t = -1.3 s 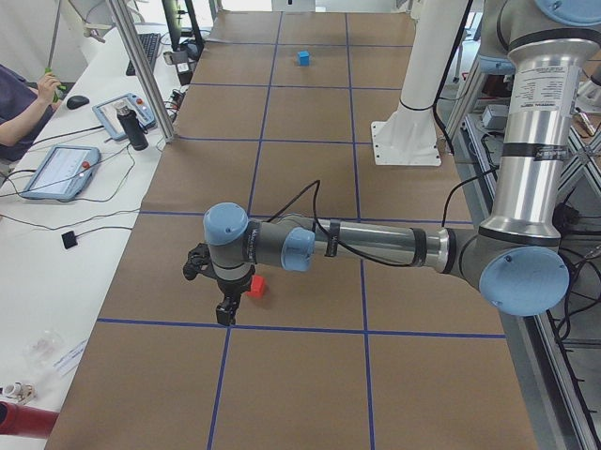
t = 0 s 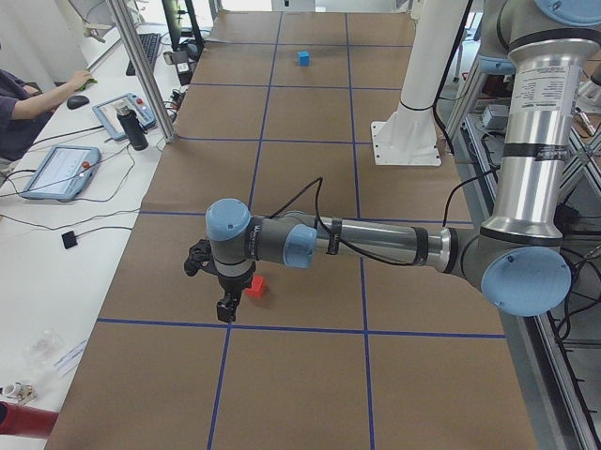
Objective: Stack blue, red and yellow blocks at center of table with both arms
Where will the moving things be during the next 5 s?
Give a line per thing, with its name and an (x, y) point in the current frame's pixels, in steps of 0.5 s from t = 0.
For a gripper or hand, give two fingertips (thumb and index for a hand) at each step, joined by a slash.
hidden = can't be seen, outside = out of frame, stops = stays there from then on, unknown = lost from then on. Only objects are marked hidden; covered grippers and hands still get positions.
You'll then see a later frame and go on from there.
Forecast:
blue block: (303, 58) (303, 58) (303, 58) (303, 58) (303, 58) (303, 58) (303, 58) (301, 59) (294, 73) (285, 91) (277, 109)
hand on the left: (87, 78)/(93, 77) (71, 81)/(76, 82) (54, 84)/(59, 87) (42, 87)/(48, 91) (42, 89)/(48, 93) stops
hand on the right: (34, 88)/(39, 92) (39, 92)/(45, 99) (44, 96)/(51, 105) (47, 99)/(55, 110) stops
robot's left gripper: (231, 318)/(247, 288) (231, 316)/(247, 287) (231, 316)/(247, 287) (231, 317)/(247, 287) (231, 318)/(247, 288) (232, 318)/(247, 289) (232, 318)/(247, 289) (232, 319)/(247, 290) (231, 317)/(247, 288) (228, 304)/(245, 276) (228, 301)/(247, 274)
robot's right gripper: (287, 11)/(286, 7) (287, 22)/(285, 18) (288, 37)/(286, 30) (296, 52)/(294, 44) (303, 59)/(300, 51) (306, 59)/(302, 51) (308, 63)/(304, 55) (306, 65)/(304, 60) (294, 65)/(291, 61) (278, 81)/(277, 76) (281, 119)/(281, 112)

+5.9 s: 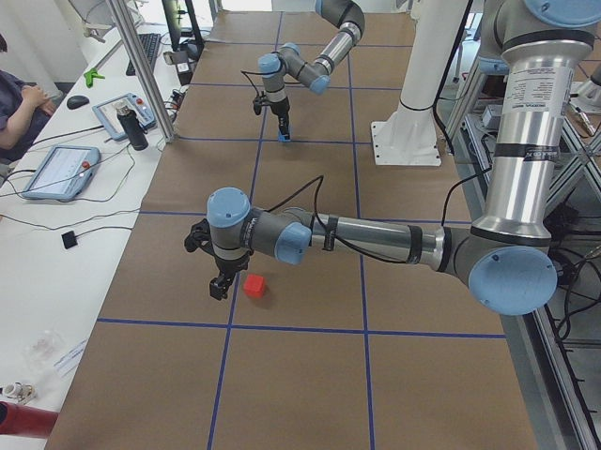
red block: (254, 286) (254, 286) (254, 286) (254, 286) (254, 286) (254, 286) (254, 287) (255, 288) (263, 234) (272, 179) (280, 127)
robot's left gripper: (224, 296)/(243, 270) (223, 295)/(242, 270) (221, 294)/(238, 267) (229, 285)/(239, 258) (239, 290)/(247, 265) (245, 293)/(253, 269) (246, 301)/(254, 277) (248, 295)/(253, 281) (241, 251)/(245, 238) (255, 170)/(258, 160) (277, 136)/(277, 127)
robot's right gripper: (287, 140)/(287, 133) (286, 143)/(287, 134) (281, 140)/(283, 127) (265, 118)/(267, 106) (260, 100)/(261, 89) (258, 95)/(259, 85) (257, 92)/(258, 81) (255, 87)/(256, 76) (254, 72)/(254, 62) (260, 55)/(259, 46) (265, 41)/(264, 32)

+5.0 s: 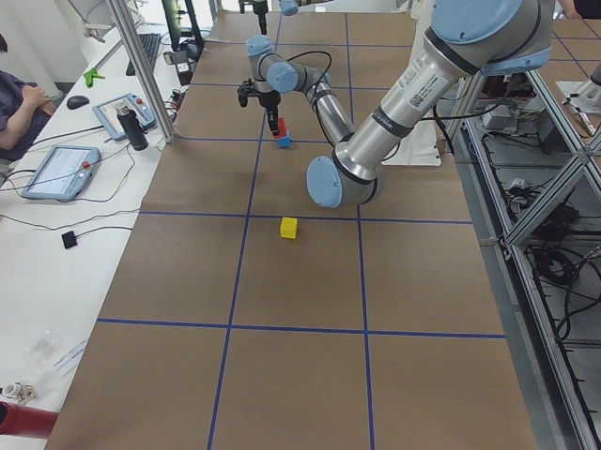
robot's left gripper: (277, 137)/(277, 128) (283, 133)/(282, 125) (283, 132)/(283, 124) (283, 134)/(283, 126) (284, 135)/(283, 126) (283, 135)/(283, 126) (283, 134)/(283, 126) (282, 135)/(282, 126) (282, 135)/(282, 126) (281, 135)/(280, 121) (274, 128)/(273, 113)

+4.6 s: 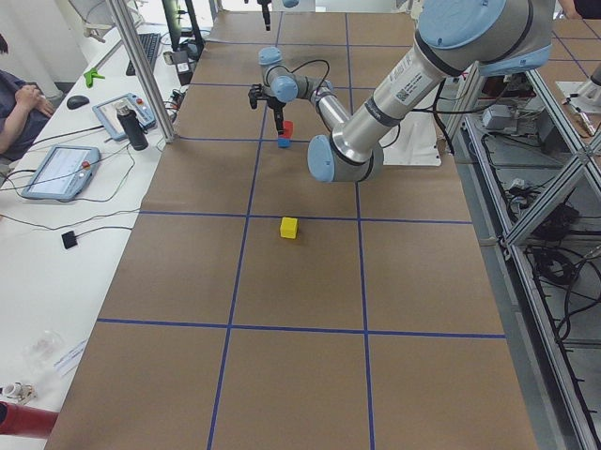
yellow block: (288, 228) (288, 228) (288, 228) (288, 228) (288, 228) (288, 228) (288, 226) (288, 210) (288, 193) (285, 167) (278, 127)
robot's left gripper: (281, 135)/(280, 120) (274, 129)/(273, 113) (283, 157)/(287, 140) (286, 200)/(292, 181) (284, 223)/(290, 204) (282, 232)/(287, 213) (281, 237)/(286, 218) (281, 234)/(285, 221) (284, 214)/(287, 203) (275, 163)/(278, 154) (266, 121)/(269, 113)

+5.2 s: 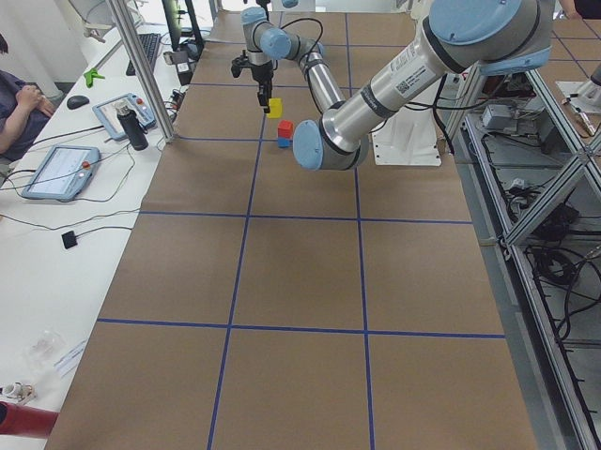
yellow block: (274, 108) (280, 112) (284, 115) (284, 116) stops
robot's left gripper: (271, 112)/(273, 104) (277, 119)/(279, 111) (277, 122)/(279, 114) (278, 123)/(280, 116) (278, 123)/(280, 115) (278, 124)/(280, 117) (277, 126)/(280, 114) (276, 121)/(279, 107) (264, 134)/(271, 119) (242, 221)/(256, 200) (226, 317)/(244, 289)
robot's right gripper: (267, 33)/(266, 24) (268, 33)/(266, 24) (268, 33)/(266, 24) (268, 33)/(266, 24) (268, 33)/(266, 24) (268, 33)/(266, 24) (268, 33)/(266, 24) (268, 32)/(266, 24) (269, 30)/(268, 22) (278, 30)/(276, 22) (277, 20)/(277, 13)

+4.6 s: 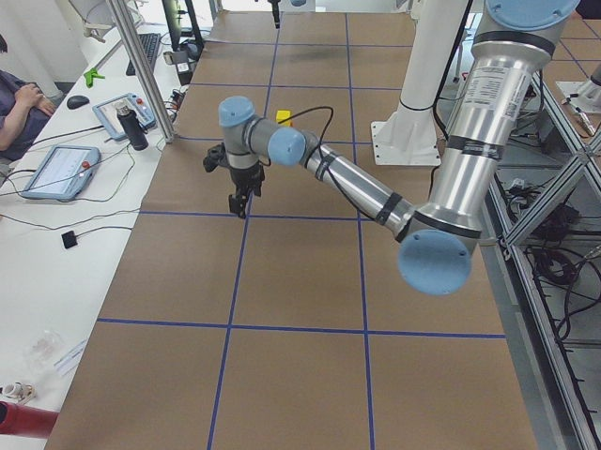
robot's left gripper: (238, 236)/(254, 214) (225, 325)/(244, 296) (223, 336)/(242, 306) (222, 329)/(239, 299) (223, 327)/(239, 297) (223, 328)/(239, 298) (223, 328)/(239, 298) (223, 328)/(240, 298) (223, 328)/(240, 298) (226, 332)/(242, 302) (235, 339)/(250, 308)
robot's right gripper: (278, 30)/(277, 22) (278, 18)/(278, 11) (281, 12)/(283, 6) (285, 7)/(287, 1) (290, 6)/outside (291, 6)/outside (294, 6)/outside stops

